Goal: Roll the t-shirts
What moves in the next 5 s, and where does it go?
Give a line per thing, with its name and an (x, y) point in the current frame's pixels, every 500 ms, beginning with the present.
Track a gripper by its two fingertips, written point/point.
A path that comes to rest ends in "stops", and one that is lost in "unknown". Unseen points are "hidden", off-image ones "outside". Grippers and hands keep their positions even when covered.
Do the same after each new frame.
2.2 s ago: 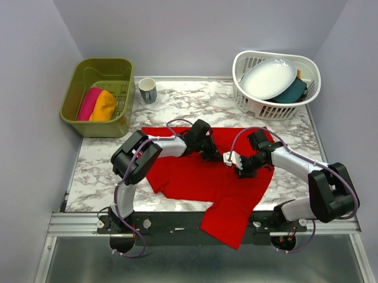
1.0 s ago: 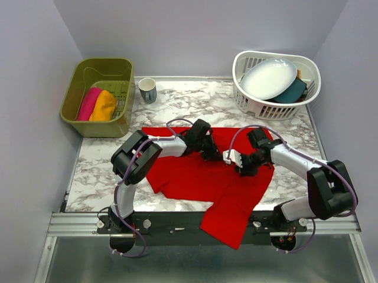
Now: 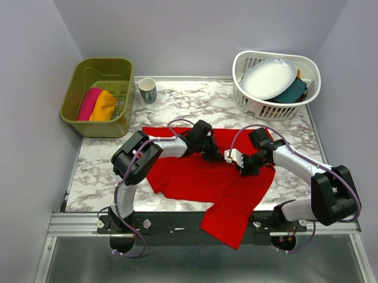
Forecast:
robot's left gripper: (225, 160)/(225, 160) (223, 161)/(223, 161) (223, 161)/(223, 161) (222, 160)/(222, 160) (213, 167)/(213, 167) (215, 171)/(215, 171) (217, 168)/(217, 168) stops
robot's right gripper: (241, 175)/(241, 175) (242, 178)/(242, 176) (243, 162)/(243, 161) (248, 159)/(248, 158) (248, 166)/(248, 164) (246, 176)/(246, 174) (243, 177)/(243, 175) (241, 175)/(241, 173) (241, 173)/(241, 173) stops

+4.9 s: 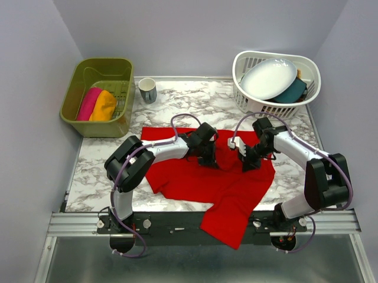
red t-shirt: (214, 173) (214, 173) (214, 174) (214, 175) (213, 175) (213, 175) (213, 175) (213, 175) (212, 175) (211, 174) (213, 166)
robot's left gripper: (217, 167)/(217, 167) (216, 169)/(216, 169) (218, 172)/(218, 172) (221, 175)/(222, 175) (211, 181)/(216, 182) (193, 139)/(197, 141) (158, 126)/(158, 126) (155, 130)/(155, 130) (153, 130)/(153, 130) (151, 133)/(151, 133) (151, 127)/(151, 127)
robot's right gripper: (242, 170)/(242, 170) (246, 177)/(246, 177) (248, 184)/(248, 184) (249, 187)/(249, 187) (252, 193)/(252, 192) (251, 156)/(252, 152) (253, 135)/(254, 134) (260, 133)/(260, 132) (260, 128)/(261, 127) (260, 139)/(260, 138) (263, 125)/(263, 125)

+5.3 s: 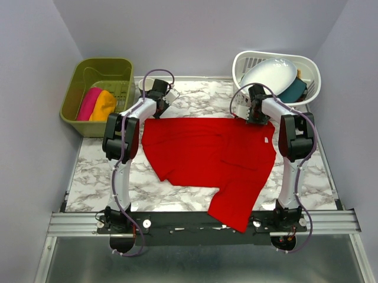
robot's left gripper: (153, 114)/(153, 114) (161, 110)/(165, 116) (179, 161)/(180, 168) (175, 164)/(177, 169) (172, 168)/(174, 171) (171, 168)/(172, 169) (151, 166)/(151, 166) (139, 176)/(139, 176) (141, 172)/(141, 172) (141, 164)/(141, 164) (140, 160)/(140, 160)
robot's right gripper: (264, 124)/(264, 124) (262, 123)/(264, 118) (257, 136)/(260, 131) (258, 136)/(260, 131) (257, 134)/(260, 129) (257, 134)/(260, 129) (253, 146)/(255, 140) (242, 178)/(240, 171) (253, 225)/(244, 219) (245, 231)/(238, 224) (245, 234)/(239, 228)

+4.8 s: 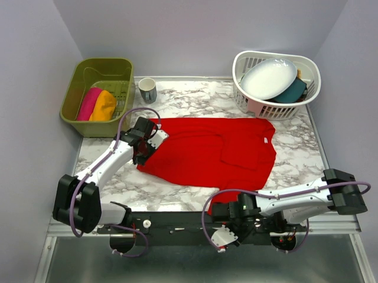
red t-shirt: (212, 160) (213, 159) (212, 158) (210, 156) (209, 153) (207, 150) (206, 145) (207, 142) stops
robot's left gripper: (141, 161)/(141, 161) (140, 159)/(140, 159) (140, 162)/(140, 162) (137, 172)/(137, 172) (138, 172)/(138, 172) (141, 164)/(141, 164) (139, 154)/(139, 154) (139, 143)/(139, 143) (141, 135)/(141, 135) (142, 132)/(142, 132) (142, 132)/(142, 132)
robot's right gripper: (245, 233)/(240, 228) (245, 234)/(240, 230) (243, 222)/(243, 222) (256, 194)/(256, 194) (260, 172)/(260, 172) (263, 154)/(263, 154) (265, 137)/(265, 137) (268, 117)/(268, 117) (265, 109)/(265, 109) (266, 107)/(266, 107) (263, 106)/(263, 106)

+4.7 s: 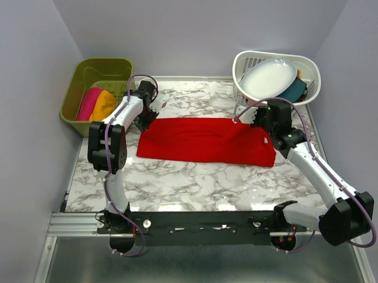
red t-shirt: (208, 141) (208, 141) (208, 141) (208, 141) (208, 141) (207, 141) (207, 141) (207, 141) (206, 145) (202, 154) (199, 160)
robot's left gripper: (143, 132)/(143, 132) (142, 132)/(142, 132) (140, 127)/(141, 127) (145, 148)/(145, 148) (145, 150)/(145, 150) (144, 150)/(144, 150) (144, 150)/(144, 150) (144, 150)/(144, 150) (143, 152)/(143, 152) (132, 172)/(132, 172) (139, 152)/(139, 153)
robot's right gripper: (265, 107)/(265, 107) (262, 104)/(262, 104) (271, 117)/(274, 110) (263, 159)/(263, 159) (269, 163)/(269, 163) (274, 151)/(274, 151) (269, 156)/(269, 155) (268, 158)/(268, 158) (268, 164)/(268, 164) (277, 184)/(277, 183) (264, 137)/(265, 135)

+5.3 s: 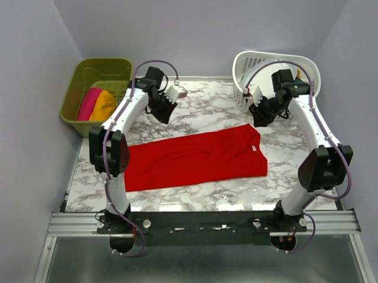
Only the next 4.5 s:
robot's left gripper: (166, 121)/(168, 123) (215, 128)/(217, 129) (222, 139)/(224, 140) (222, 136)/(222, 136) (218, 125)/(218, 125) (196, 125)/(200, 127) (156, 171)/(156, 171) (145, 187)/(145, 187) (143, 187)/(143, 187) (139, 165)/(139, 165)
robot's right gripper: (254, 126)/(256, 122) (253, 141)/(255, 137) (253, 144)/(256, 140) (253, 144)/(256, 141) (253, 143)/(255, 140) (253, 144)/(256, 141) (260, 172)/(260, 167) (264, 176)/(264, 173) (271, 172)/(271, 169) (256, 144)/(257, 141)

